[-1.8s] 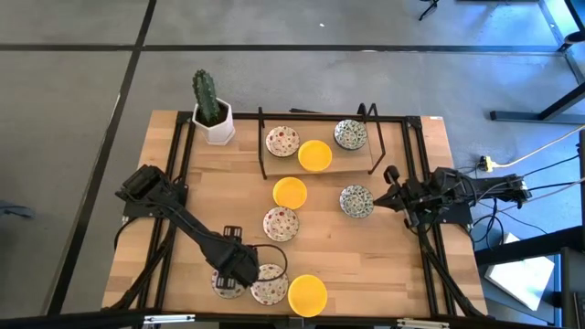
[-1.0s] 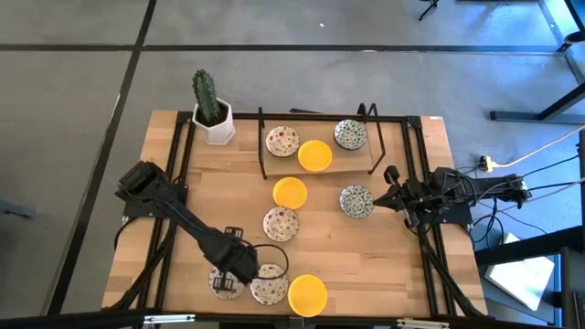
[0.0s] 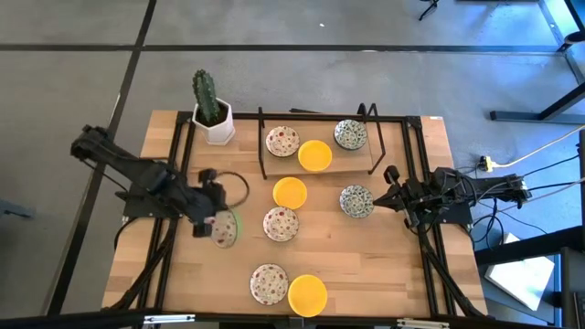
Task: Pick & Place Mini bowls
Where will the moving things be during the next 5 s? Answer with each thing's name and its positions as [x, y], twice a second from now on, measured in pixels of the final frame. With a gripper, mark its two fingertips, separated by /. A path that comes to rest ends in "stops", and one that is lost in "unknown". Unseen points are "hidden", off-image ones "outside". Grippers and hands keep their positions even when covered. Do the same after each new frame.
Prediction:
green floral bowl: [225, 228] [212, 221] [222, 211] [267, 159] [285, 138] [288, 137] [285, 140] [284, 141] stops
robot's left gripper: [227, 208]/[227, 208] [210, 203]/[211, 204] [220, 194]/[220, 194] [264, 147]/[264, 147] [287, 125]/[287, 126] [283, 127]/[283, 127] [280, 131]/[280, 131] [278, 133]/[278, 133] [278, 132]/[279, 135] [274, 129]/[277, 136] [278, 120]/[280, 129]

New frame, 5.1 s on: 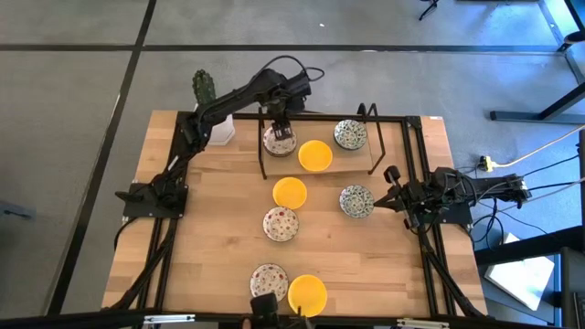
robot's left gripper: [279, 118]/[281, 127] [301, 142]/[301, 142] [292, 158]/[292, 158] [247, 159]/[247, 159] [229, 176]/[229, 176] [230, 186]/[230, 186] [228, 182]/[228, 182] [220, 180]/[220, 180] [217, 184]/[217, 184] stops
robot's right gripper: [374, 206]/[373, 206] [373, 206]/[373, 206] [373, 207]/[373, 206] [372, 207]/[372, 207] [371, 203]/[371, 203] [370, 197]/[370, 197] [371, 195]/[371, 195] [370, 197]/[370, 196] [370, 199]/[370, 198] [351, 206]/[351, 206] [313, 211]/[313, 209]

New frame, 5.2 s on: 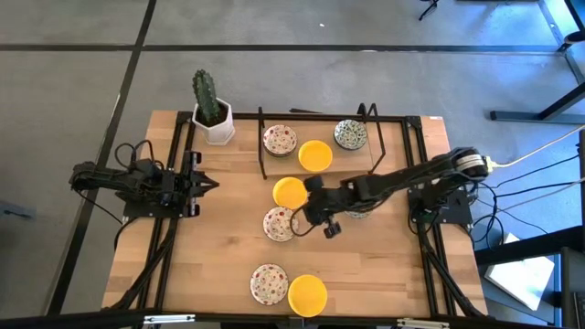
yellow bowl: [290, 193] [290, 193] [293, 192] [296, 191] [300, 187] [299, 190] [323, 184] [352, 178] [366, 165] [344, 148] [317, 141]
robot's right gripper: [304, 213]/[303, 208] [304, 212]/[298, 200] [301, 207]/[296, 196] [302, 204]/[300, 201] [303, 203]/[303, 202] [295, 209]/[295, 208] [319, 198]/[319, 198] [359, 193]/[359, 193] [364, 185]/[364, 185] [335, 166]/[335, 166] [308, 161]/[308, 161]

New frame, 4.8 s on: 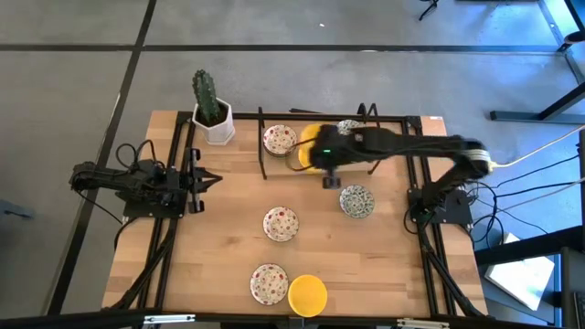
yellow bowl: [317, 141] hidden hidden [316, 157] hidden [315, 156] stops
robot's right gripper: [316, 161]/[316, 161] [313, 163]/[313, 163] [310, 167]/[310, 166] [311, 170]/[311, 165] [309, 164]/[309, 158] [306, 176]/[306, 176] [311, 196]/[311, 196] [350, 196]/[350, 196] [355, 198]/[355, 198] [355, 201]/[355, 201] [353, 189]/[353, 188]

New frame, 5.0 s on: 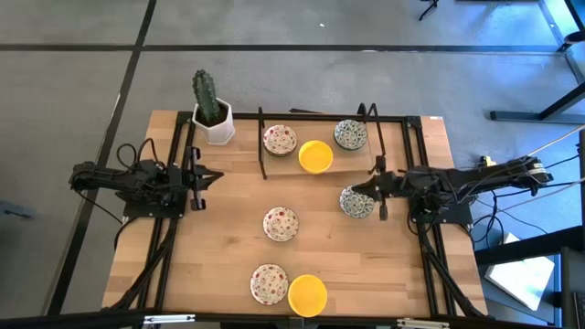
robot's right gripper: [353, 189]/[353, 188] [363, 198]/[363, 198] [367, 197]/[367, 197] [366, 210]/[368, 204] [361, 203]/[370, 194] [365, 199]/[373, 190] [360, 196]/[368, 188] [360, 198]/[369, 190] [359, 200]/[366, 192] [361, 197]/[362, 196] [351, 195]/[351, 195]

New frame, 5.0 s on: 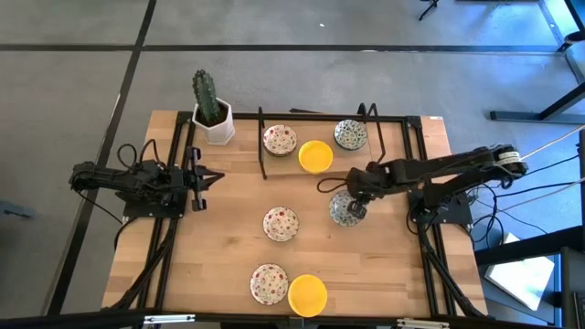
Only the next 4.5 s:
blue patterned bowl: [347, 208] [363, 209] [378, 205] [370, 210] [361, 215] [355, 197] [350, 163] [347, 135] stops
robot's right gripper: [351, 195]/[351, 195] [363, 191]/[363, 190] [381, 189]/[381, 189] [379, 198]/[379, 197] [368, 207]/[368, 206] [352, 170]/[352, 169] [348, 118]/[349, 117] [348, 117]/[348, 116] [352, 117]/[352, 116] [350, 123]/[350, 122]

